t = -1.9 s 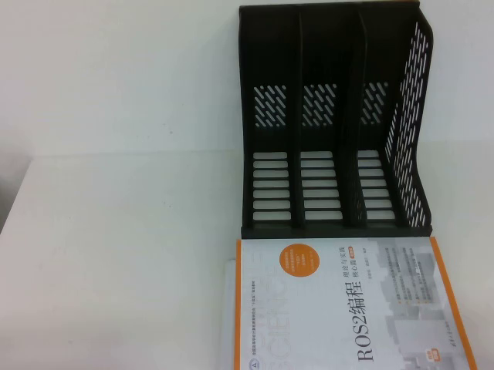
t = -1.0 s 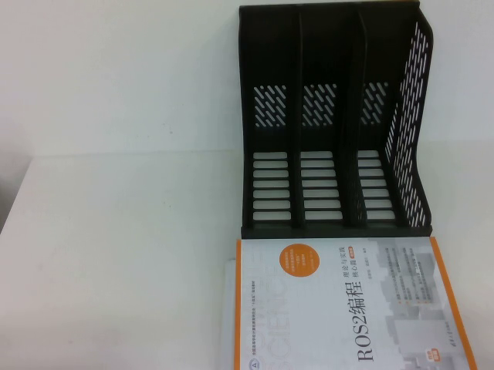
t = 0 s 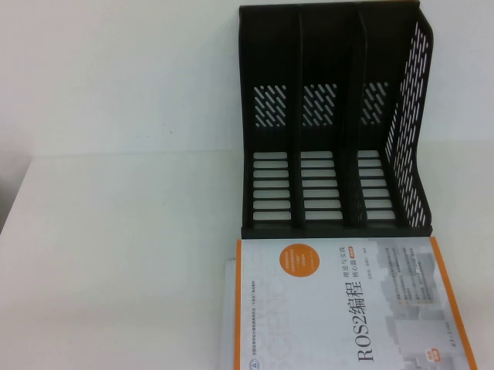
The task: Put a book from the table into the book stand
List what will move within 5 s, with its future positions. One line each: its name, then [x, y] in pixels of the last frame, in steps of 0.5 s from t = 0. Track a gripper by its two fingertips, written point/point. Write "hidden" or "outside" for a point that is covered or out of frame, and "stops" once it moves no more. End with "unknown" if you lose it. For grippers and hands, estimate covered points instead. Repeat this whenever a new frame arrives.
white and orange ROS2 book: [347, 311] [347, 311] [347, 311] [347, 311] [347, 311] [347, 311] [327, 310] [316, 311] [307, 312] [295, 312] [283, 313]
robot's left gripper: outside outside outside [106, 291]/[106, 291] [168, 265]/[168, 265] [187, 266]/[187, 266] [178, 262]/[186, 257] [171, 269]/[189, 255] [140, 279]/[160, 261] [176, 313]/[190, 284] [181, 313]/[193, 283]
robot's right gripper: outside outside outside outside [469, 306]/[469, 306] [467, 306]/[468, 306] [442, 308]/[442, 308] [423, 309]/[424, 309] [416, 307]/[416, 307] [405, 305]/[405, 305] [390, 304]/[391, 304]

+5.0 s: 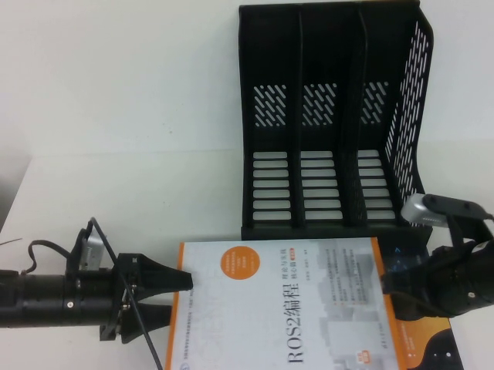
white and orange ROS2 book: [283, 313] [278, 314] [277, 314] [269, 314] [263, 309] [224, 255] [190, 122] [206, 91] [221, 60] [239, 29] [255, 10]
robot's left gripper: [181, 313]/[193, 283] [208, 326]/[221, 297] [211, 322]/[222, 291] [212, 320]/[221, 296] [213, 306]/[215, 300] [184, 253]/[187, 249] [115, 61]/[121, 55] outside [203, 27]/[212, 24] outside outside
robot's right gripper: [390, 304]/[391, 304] [386, 305]/[386, 305] [385, 305]/[385, 305] [378, 305]/[378, 305] [383, 308]/[383, 308] [400, 314]/[400, 314] [436, 313]/[437, 313] [437, 314]/[437, 314] [436, 308]/[436, 308] stops

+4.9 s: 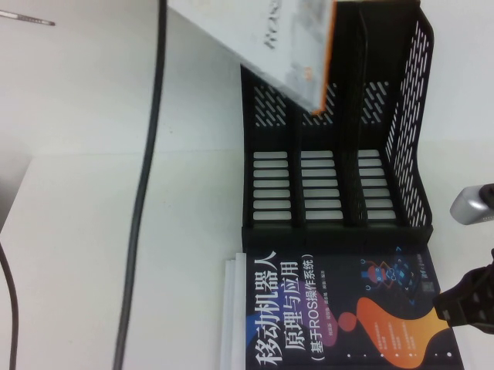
white and orange ROS2 book: [261, 5] [232, 32] [240, 61] [247, 88] [247, 111] [246, 134] [252, 131] stops
robot's left gripper: outside outside outside [233, 51]/[242, 50] [227, 88]/[235, 87] [234, 106]/[242, 105] [226, 82]/[259, 77] outside outside outside outside
robot's right gripper: [436, 307]/[436, 307] [435, 307]/[435, 307] [434, 300]/[434, 300] [434, 298]/[434, 298] [431, 285]/[431, 285] [429, 278]/[429, 278] [431, 281]/[431, 281] outside outside outside outside

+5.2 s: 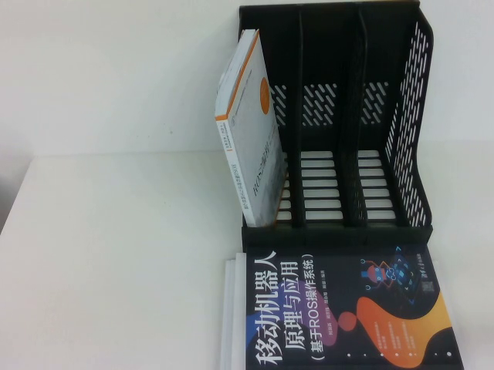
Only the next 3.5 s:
robot's left gripper: outside outside [31, 262]/[31, 262] [10, 284]/[10, 284] outside outside outside outside

